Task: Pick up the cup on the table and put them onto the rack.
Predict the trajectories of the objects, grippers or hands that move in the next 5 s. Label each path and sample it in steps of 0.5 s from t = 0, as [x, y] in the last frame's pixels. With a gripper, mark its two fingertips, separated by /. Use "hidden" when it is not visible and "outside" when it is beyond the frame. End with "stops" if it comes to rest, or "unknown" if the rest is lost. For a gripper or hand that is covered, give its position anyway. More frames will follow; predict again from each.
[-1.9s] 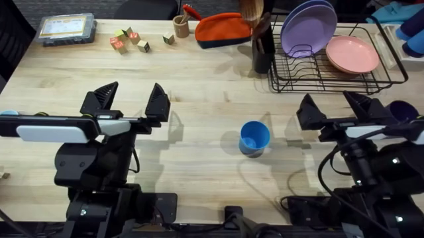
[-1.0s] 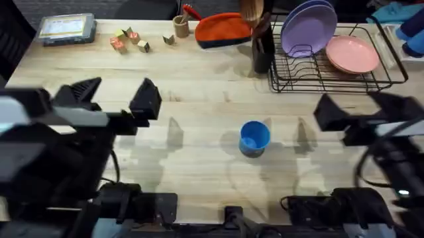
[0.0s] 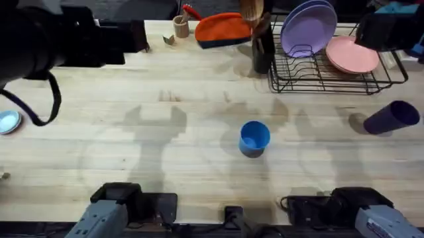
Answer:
blue plastic cup: [254, 139] [254, 139] [254, 139] [254, 139] [254, 139] [254, 139] [254, 139] [256, 137] [278, 101] [310, 71] [315, 52]
robot's left gripper: [78, 31]/[130, 31] [78, 31]/[130, 31] [77, 31]/[130, 31] [78, 33]/[131, 34] [79, 34]/[131, 34] [131, 36]/[173, 38] [161, 70]/[194, 90] stops
robot's right gripper: [366, 19]/outside [325, 58]/[366, 52] [296, 91]/[329, 76] [282, 99]/[311, 86] [259, 125]/[283, 108] [254, 128]/[278, 113] [252, 130]/[276, 116] [263, 122]/[263, 122] [286, 92]/[286, 92] [334, 57]/[334, 57] [335, 41]/[335, 41]

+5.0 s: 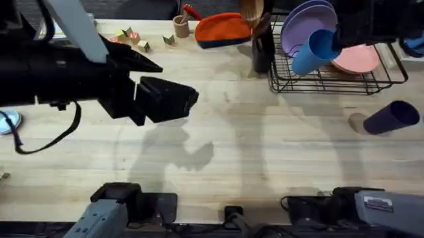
blue plastic cup: [315, 52] [305, 53] [300, 54] [296, 58] [292, 63] [289, 67] stops
robot's right gripper: [335, 41]/[335, 41] [324, 42]/[324, 42] [316, 43]/[316, 43] [309, 51]/[309, 51] [304, 57]/[304, 57] [302, 57]/[306, 58] [300, 57]/[307, 58] [304, 46]/[313, 47] [311, 40]/[329, 42] [324, 25]/[363, 27] [361, 8]/[410, 11]

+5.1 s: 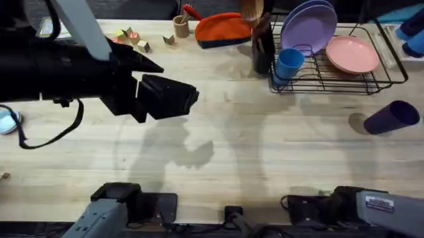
dark purple plastic cup: [392, 118] [392, 118] [392, 118] [392, 118] [392, 118] [392, 118] [392, 118] [392, 118] [386, 114] [388, 114] [395, 104]
robot's right gripper: [366, 14]/[415, 17] [383, 52]/outside [421, 65]/outside [423, 71]/outside [395, 83]/outside [378, 93]/[421, 106] [363, 96]/[400, 108] [359, 99]/[393, 110] [375, 104]/[376, 104] [380, 106]/[380, 106] [385, 101]/[385, 101]

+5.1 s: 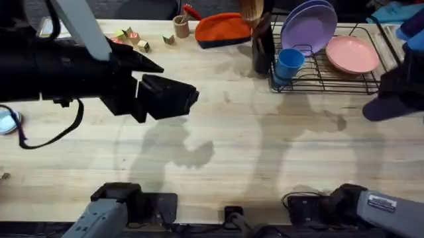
dark purple plastic cup: [396, 102] [388, 52] [354, 19] [328, 28] [316, 33] [311, 35] [310, 36] [306, 42] [303, 46] [300, 48] [297, 51]
robot's right gripper: [385, 93]/[385, 93] [377, 42]/[377, 42] [341, 7]/[341, 7] [312, 21]/[313, 21] [304, 22]/[304, 22] [297, 29]/[297, 29] [297, 30]/[297, 30] [295, 34]/[295, 34] [291, 41]/[291, 41] [288, 45]/[288, 45] [286, 48]/[286, 48]

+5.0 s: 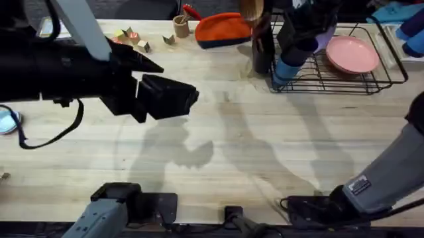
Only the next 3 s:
dark purple plastic cup: [297, 51] [294, 56] [290, 61] stops
robot's right gripper: [286, 48]/[286, 48] [282, 49]/[287, 48] [277, 51]/[292, 47] [277, 51]/[293, 47] [290, 34]/[311, 29] [317, 7]/outside [353, 43]/[412, 20]

